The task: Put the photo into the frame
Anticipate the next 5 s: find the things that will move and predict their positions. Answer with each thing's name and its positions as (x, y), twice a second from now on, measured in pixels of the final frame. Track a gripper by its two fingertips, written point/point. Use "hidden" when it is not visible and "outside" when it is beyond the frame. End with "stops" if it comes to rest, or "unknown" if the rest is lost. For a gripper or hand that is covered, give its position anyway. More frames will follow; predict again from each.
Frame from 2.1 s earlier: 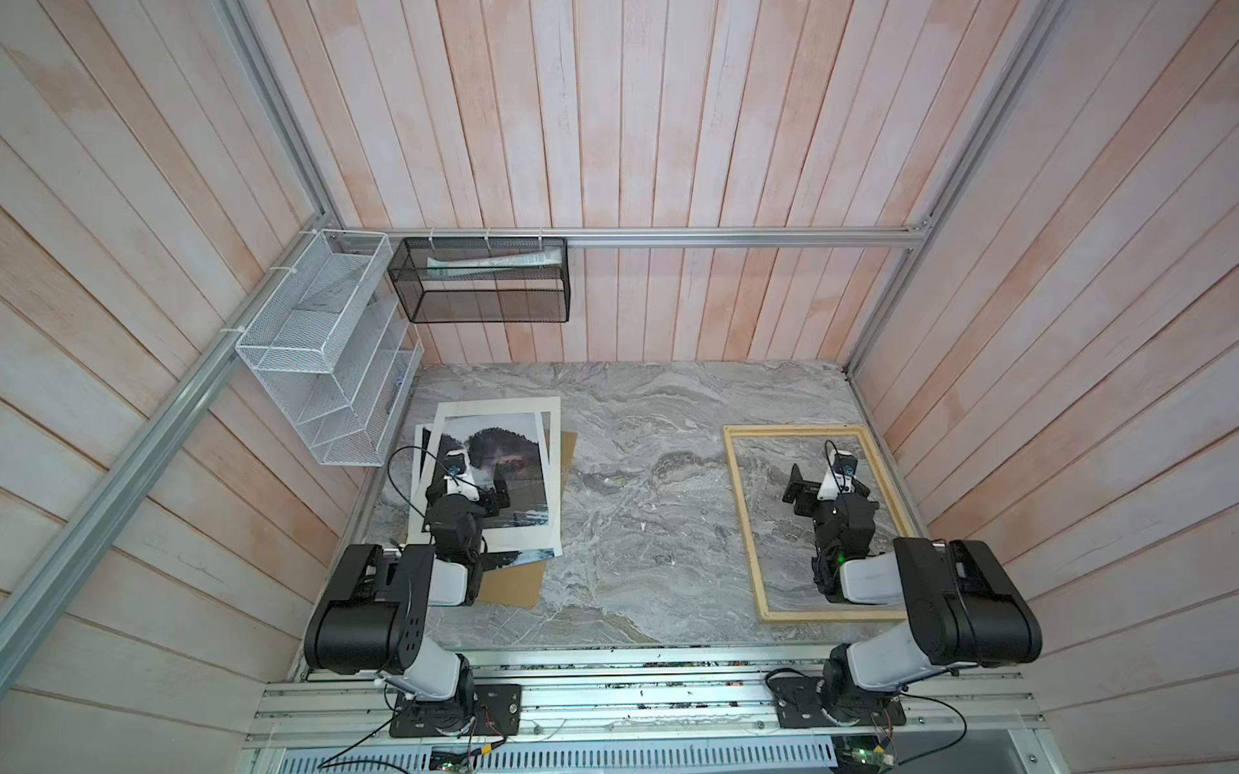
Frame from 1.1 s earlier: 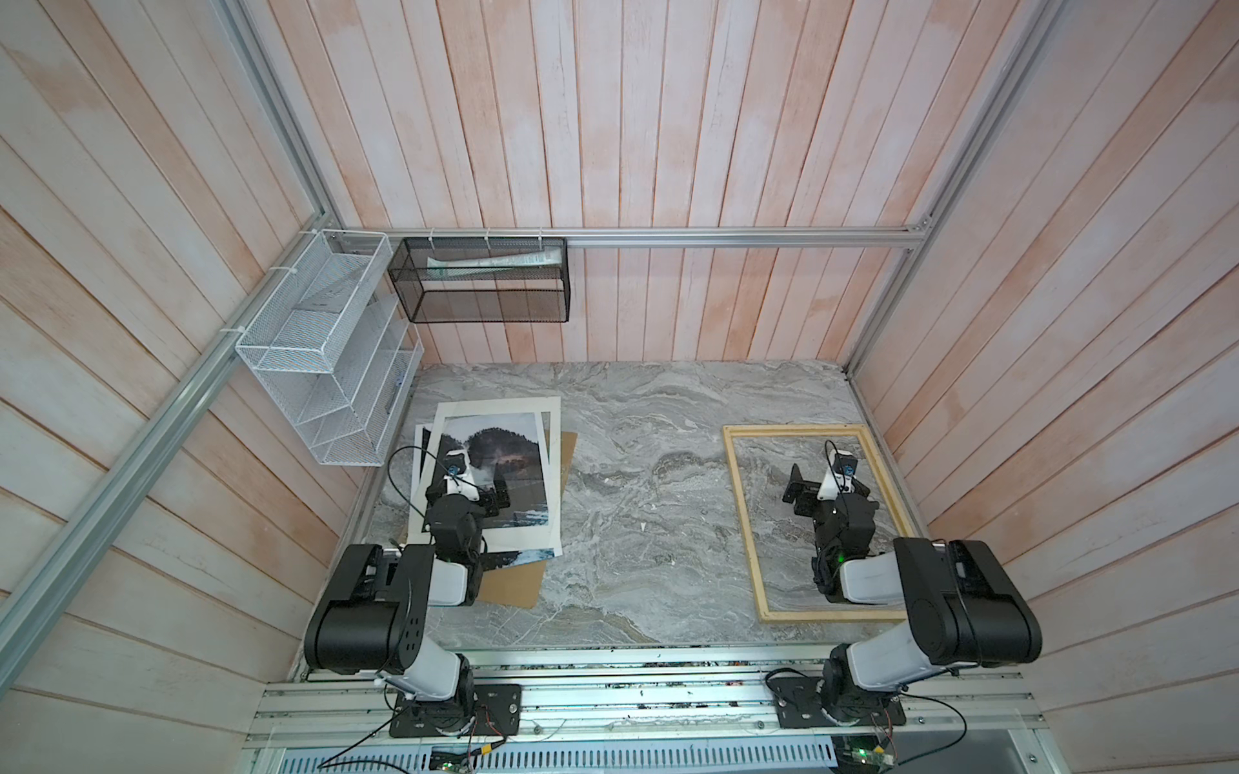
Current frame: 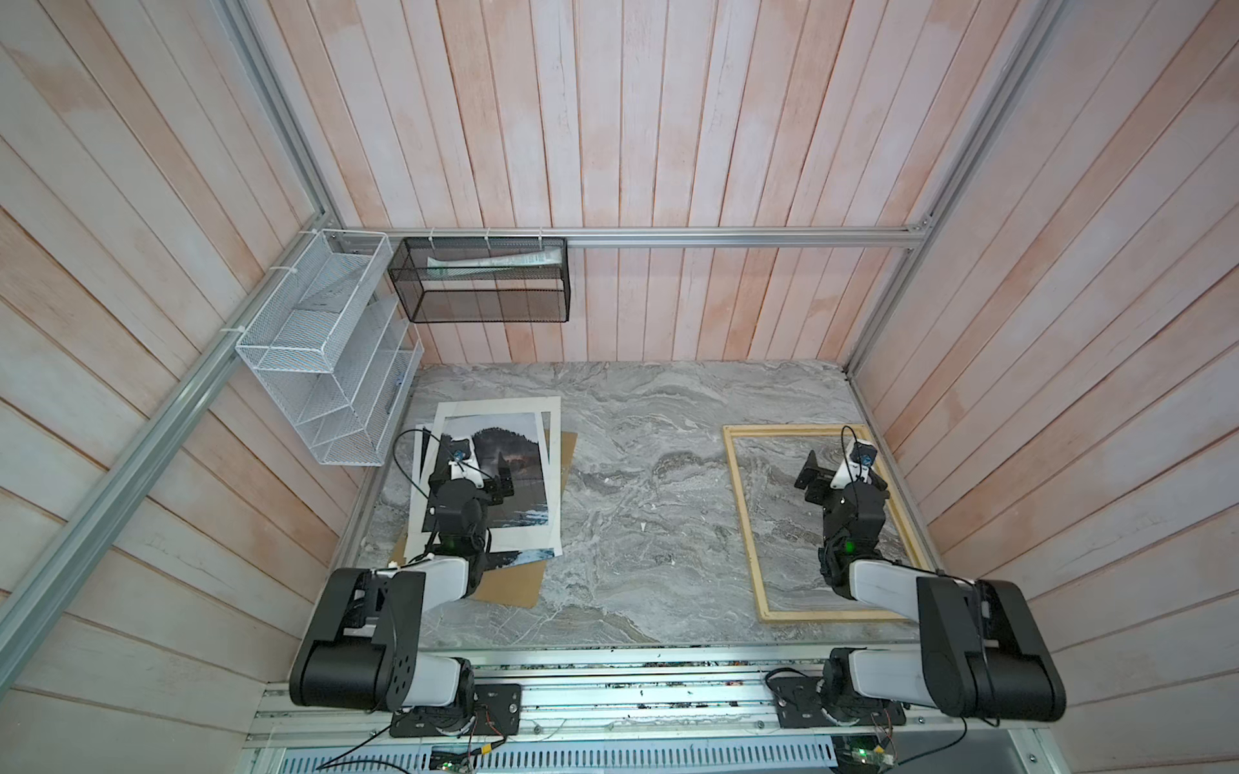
light wooden picture frame: (823, 519) (823, 519) (823, 519) (823, 519) (800, 513) (750, 495) (734, 491) stops
robot's left gripper: (450, 461)/(499, 455) (451, 403)/(504, 392) (487, 439)/(532, 427) (496, 450)/(541, 438) (494, 456)/(540, 445) (488, 457)/(535, 446) (487, 474)/(534, 461) (491, 510)/(534, 491) (513, 518)/(554, 500) (556, 504)/(596, 492) (517, 477)/(560, 462)
robot's right gripper: (814, 453)/(863, 465) (807, 419)/(856, 435) (743, 457)/(771, 463) (727, 493)/(744, 496) (716, 492)/(722, 493) (667, 474)/(672, 475) (648, 467)/(658, 470) (646, 455)/(664, 459) (652, 454)/(671, 457) (640, 453)/(659, 456) (626, 462)/(640, 468)

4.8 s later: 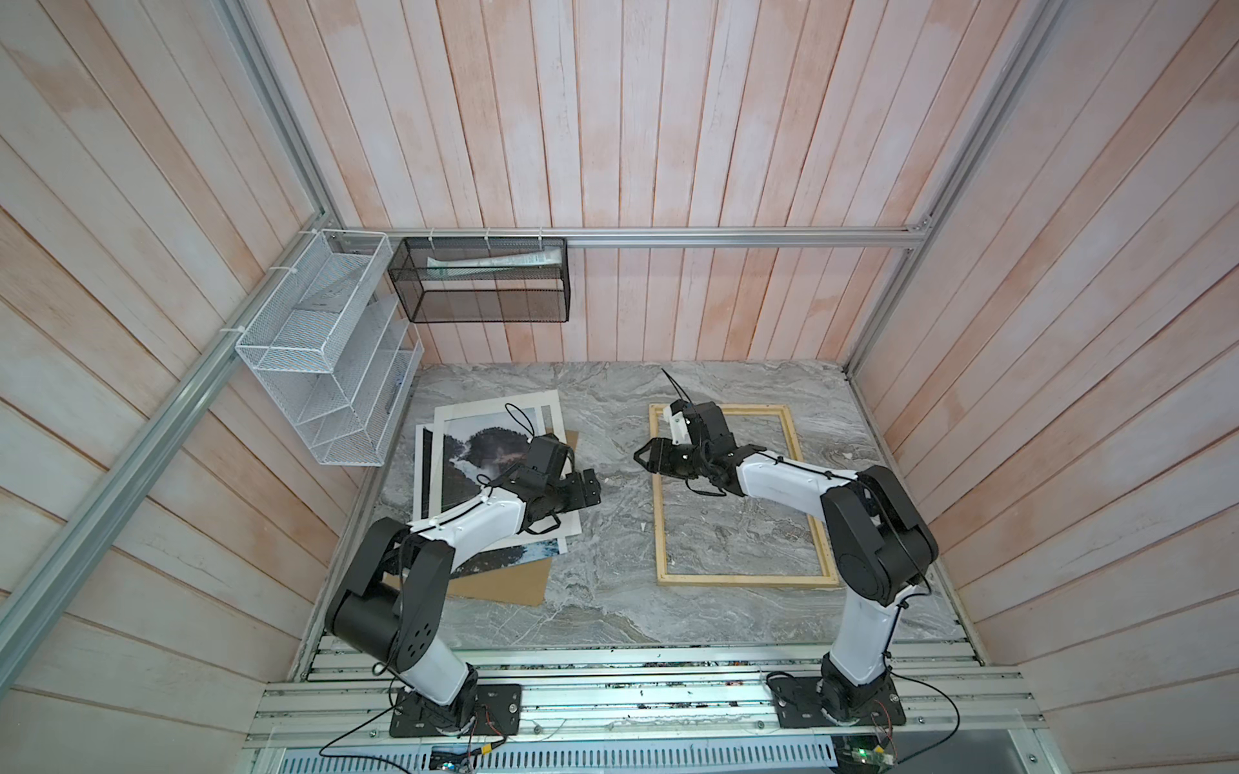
robot's left gripper: (558, 498)/(599, 488) (458, 486)/(499, 461) (438, 489)/(478, 465) (429, 476)/(470, 456) (432, 477)/(473, 460) (440, 475)/(479, 458) (455, 479)/(493, 461) stops
robot's right gripper: (635, 456)/(652, 460) (605, 470)/(620, 477) (582, 466)/(597, 473) (575, 465)/(589, 473) (575, 464)/(589, 473) (573, 465)/(587, 473) (581, 458)/(594, 466) (582, 456)/(593, 463) (583, 439)/(596, 446) stops

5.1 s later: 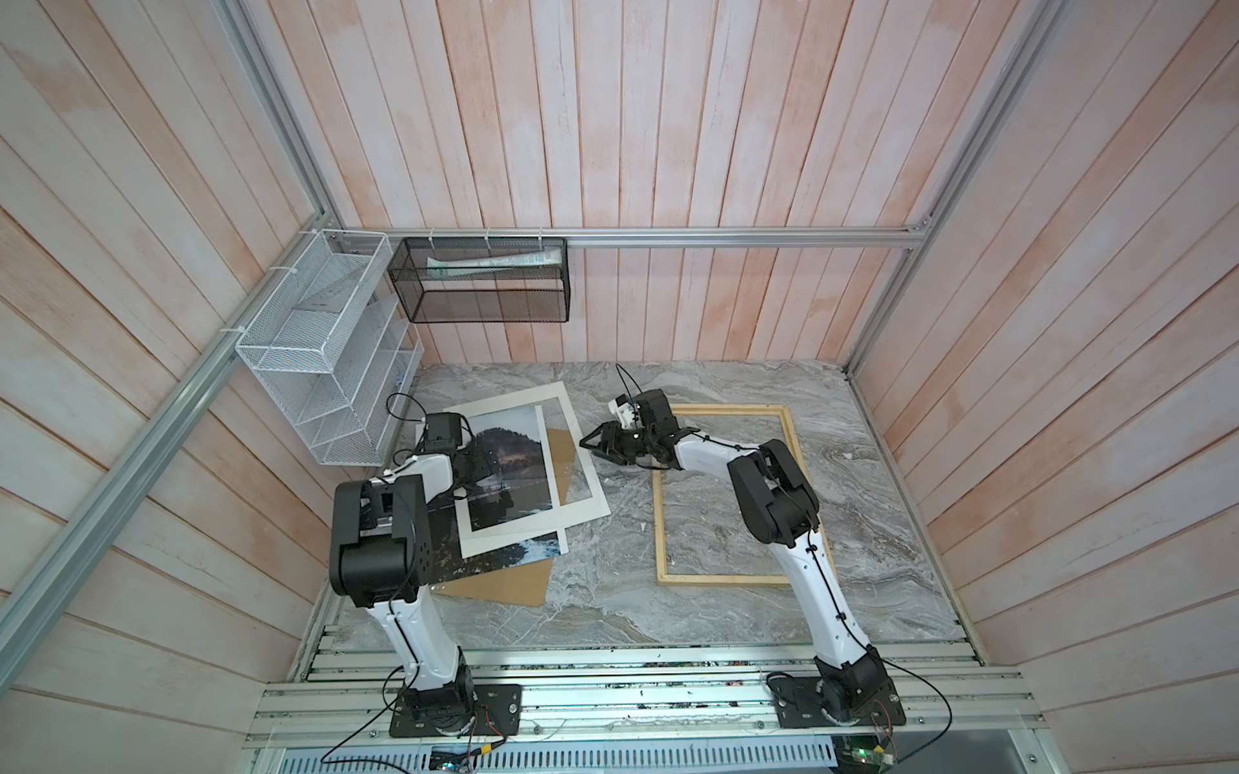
clear plastic sheet: (521, 468) (521, 468) (521, 468) (523, 468) (525, 468) (527, 467) (540, 460) (554, 453) (600, 462) (668, 472) (701, 480)
robot's left gripper: (457, 479)/(494, 462) (457, 479)/(494, 462) (458, 480)/(495, 463) (459, 481)/(497, 464) (460, 484)/(497, 467) (458, 484)/(497, 466) (453, 472)/(492, 453) (478, 464)/(516, 447) (518, 458)/(554, 445) (568, 480)/(601, 469) (598, 489)/(631, 482)
robot's right gripper: (579, 443)/(590, 451) (578, 439)/(587, 447) (578, 447)/(584, 454) (575, 452)/(578, 455) (576, 453)/(576, 453) (575, 448)/(575, 448) (584, 433)/(584, 433) (613, 435)/(613, 435) (661, 460)/(661, 460) (732, 459)/(732, 460) (762, 470)/(763, 470)

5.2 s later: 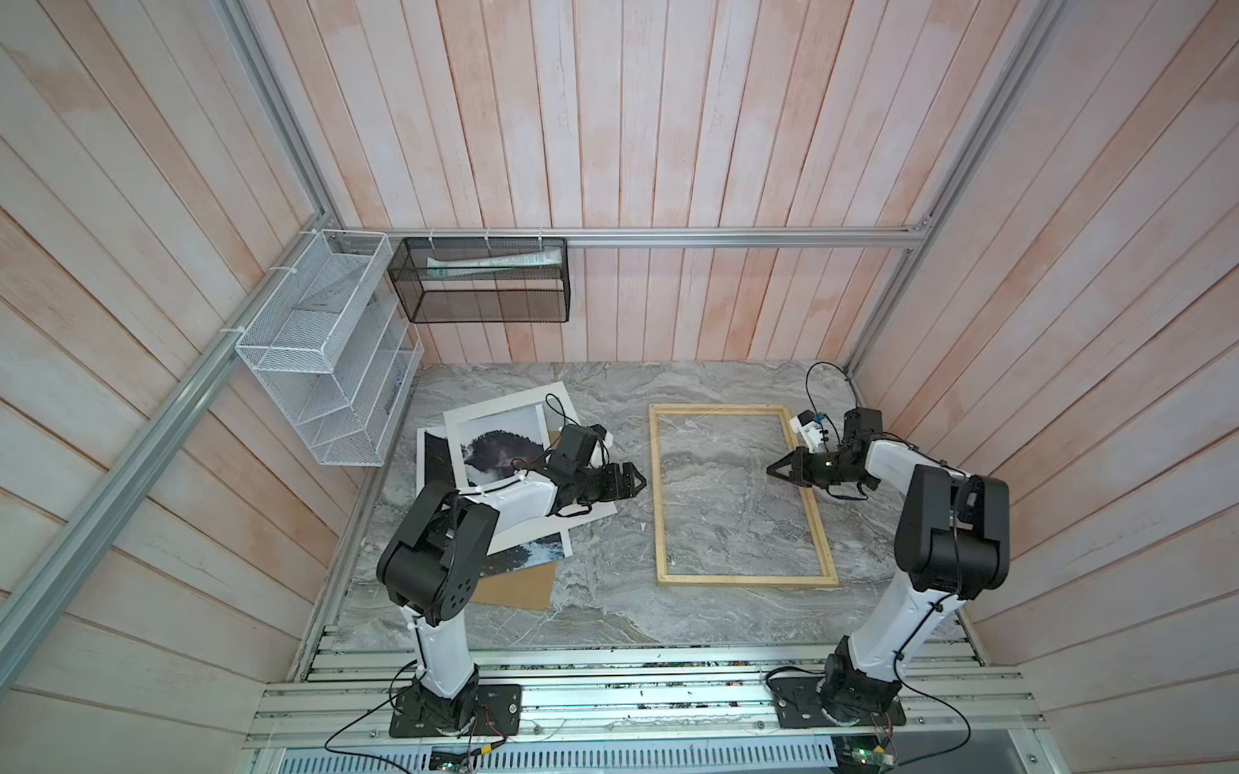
light wooden picture frame: (734, 491) (734, 491) (734, 491) (734, 491) (734, 491) (734, 491) (734, 491) (724, 488) (705, 481) stops
robot's left gripper: (612, 489)/(645, 483) (635, 497)/(666, 493) (646, 495)/(669, 492) (650, 495)/(671, 493) (652, 499)/(670, 499) (656, 483)/(670, 484) (646, 476)/(662, 478) (648, 477)/(660, 478) (619, 458)/(629, 459) (613, 452)/(627, 452) (606, 466)/(620, 466)
robot's right gripper: (769, 470)/(769, 471) (772, 471)/(775, 472) (771, 468)/(778, 471) (775, 459)/(776, 459) (802, 401)/(802, 401) (840, 371)/(840, 371) (835, 390)/(835, 391) (826, 403)/(826, 403) (808, 428)/(808, 428) (764, 451)/(764, 451) (752, 451)/(752, 451)

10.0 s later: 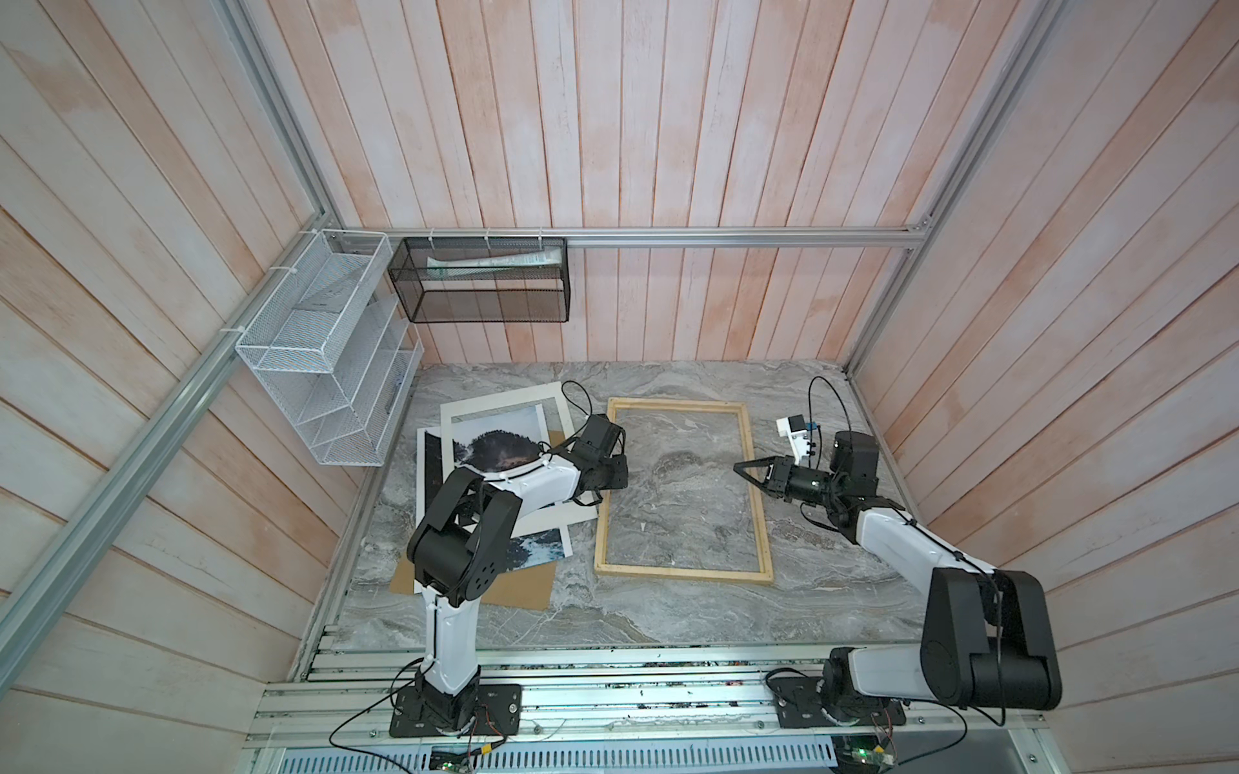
robot's right gripper: (736, 467)/(736, 467) (735, 467)/(735, 467) (734, 467)/(734, 467) (733, 465)/(733, 465) (730, 469)/(730, 469) (730, 473)/(730, 473) (725, 479)/(728, 481) (726, 479)/(732, 484) (731, 482)/(741, 489) (739, 485)/(753, 492) (746, 487)/(761, 494)

